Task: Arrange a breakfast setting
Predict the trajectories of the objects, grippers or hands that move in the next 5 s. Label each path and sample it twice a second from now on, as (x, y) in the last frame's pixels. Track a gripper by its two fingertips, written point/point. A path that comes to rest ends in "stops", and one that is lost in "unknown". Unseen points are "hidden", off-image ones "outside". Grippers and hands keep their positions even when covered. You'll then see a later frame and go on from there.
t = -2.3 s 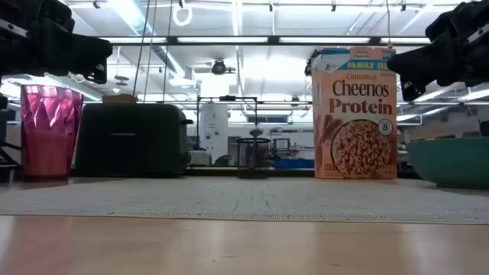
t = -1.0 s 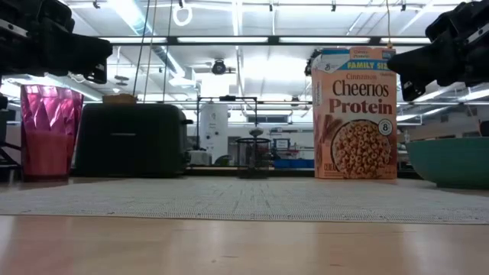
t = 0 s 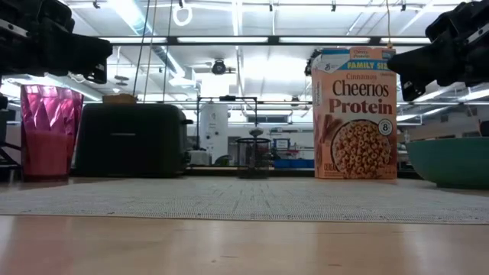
teal bowl: (465, 162) (465, 162) (465, 162) (465, 162) (465, 162) (465, 162) (465, 162) (463, 160) (414, 132) (316, 95) (261, 114)
robot's left gripper: (114, 50)/(110, 47) (114, 50)/(110, 47) (114, 50)/(110, 47) (114, 42)/(110, 38) (118, 3)/outside outside outside outside outside outside outside
robot's right gripper: (387, 62)/(384, 65) (377, 42)/(376, 47) (369, 41)/(369, 42) (350, 25)/(351, 26) (377, 72)/(395, 76) (385, 96)/(406, 95) (416, 150)/(438, 147) (419, 161)/(428, 160) (400, 127)/(400, 127) (333, 84)/(333, 84) (279, 112)/(278, 112)

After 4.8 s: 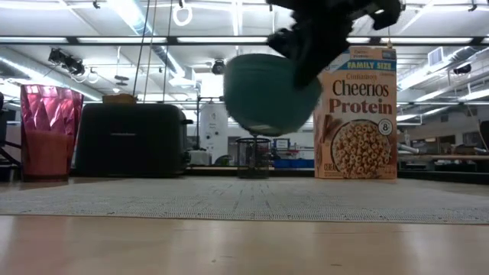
teal bowl: (272, 94) (244, 143) (241, 154) (243, 157) (243, 157) (244, 157) (252, 157) (262, 157) (261, 157) (256, 157) (250, 157)
grey woven placemat: (249, 196) (249, 196) (249, 196) (249, 196) (249, 196) (250, 196) (256, 196) (264, 196) (263, 196) (259, 195) (254, 195)
robot's right gripper: (294, 90)/(294, 90) (284, 145)/(283, 145) (285, 152)/(278, 150) (314, 91)/(300, 95) (363, 169)/(356, 168) (376, 192)/(368, 190) (386, 191)/(377, 188) (379, 186)/(371, 183) (378, 190)/(370, 188) (349, 193)/(347, 192) (351, 169)/(349, 169)

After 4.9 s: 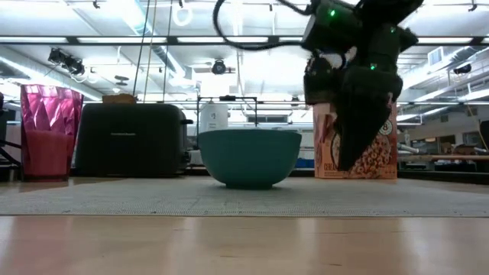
teal bowl: (250, 157) (249, 157) (246, 157) (248, 157) (248, 157) (251, 153) (266, 142) (279, 157) (276, 157) (267, 157) (258, 157)
grey woven placemat: (254, 195) (253, 195) (249, 196) (251, 196) (251, 196) (251, 196) (251, 196) (250, 195) (248, 195) (243, 194) (238, 194)
robot's right gripper: (342, 169)/(341, 172) (361, 190)/(361, 187) (361, 189)/(360, 186) (292, 108)/(301, 116) (285, 140)/(298, 146) (285, 152)/(288, 153) (305, 147)/(306, 147) (308, 153)/(308, 154) (302, 150)/(303, 150) (298, 149)/(299, 150) (294, 153)/(299, 154)

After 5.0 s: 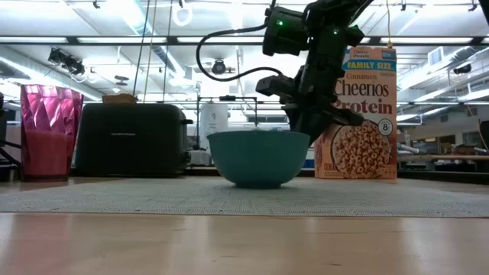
teal plate: hidden hidden hidden hidden hidden hidden (358, 34) (170, 56) (96, 109) (102, 153) (102, 157)
robot's right gripper: (294, 153)/(299, 154) (294, 130)/(308, 135) (397, 64)/(420, 72) outside outside outside outside (210, 18)/(209, 18) (185, 158)/(184, 157) (195, 165)/(190, 161) (197, 139)/(184, 125)

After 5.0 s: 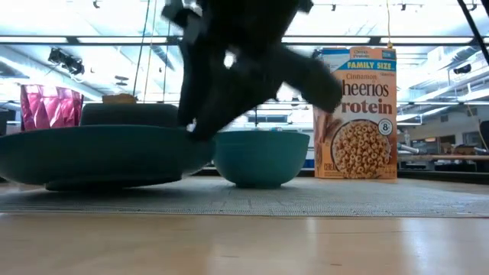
teal plate: (102, 157) (104, 178) stops
robot's left gripper: outside outside (130, 29)/(134, 20) (124, 83)/(127, 80) (126, 79)/(127, 75) (126, 88)/(123, 86) (120, 102)/(118, 101) (122, 95)/(121, 94) (119, 107)/(117, 105) stops
robot's right gripper: (197, 139)/(184, 125) outside outside outside outside outside outside/(321, 2) outside/(319, 5) outside/(319, 4) outside outside

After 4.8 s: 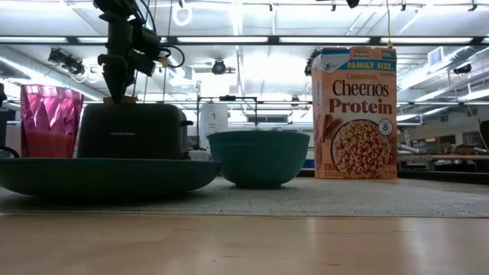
slice of toast: (119, 114) (116, 112) (116, 112) (116, 112) (116, 112) (116, 112) (116, 111) (124, 94) (138, 67) (145, 53) (151, 39)
robot's left gripper: (117, 107)/(116, 107) (114, 101)/(114, 100) (115, 99)/(114, 98) (120, 104)/(118, 104) (121, 108)/(119, 108) (119, 108)/(117, 108) (118, 108)/(117, 108) (124, 90)/(124, 90) (149, 39)/(149, 38) outside (154, 15)/(153, 9)
robot's right gripper: outside outside/(307, 7) outside/(301, 7) outside/(301, 7) outside/(301, 5) outside outside outside/(303, 3) outside/(302, 6) outside/(286, 7) outside/(286, 1)

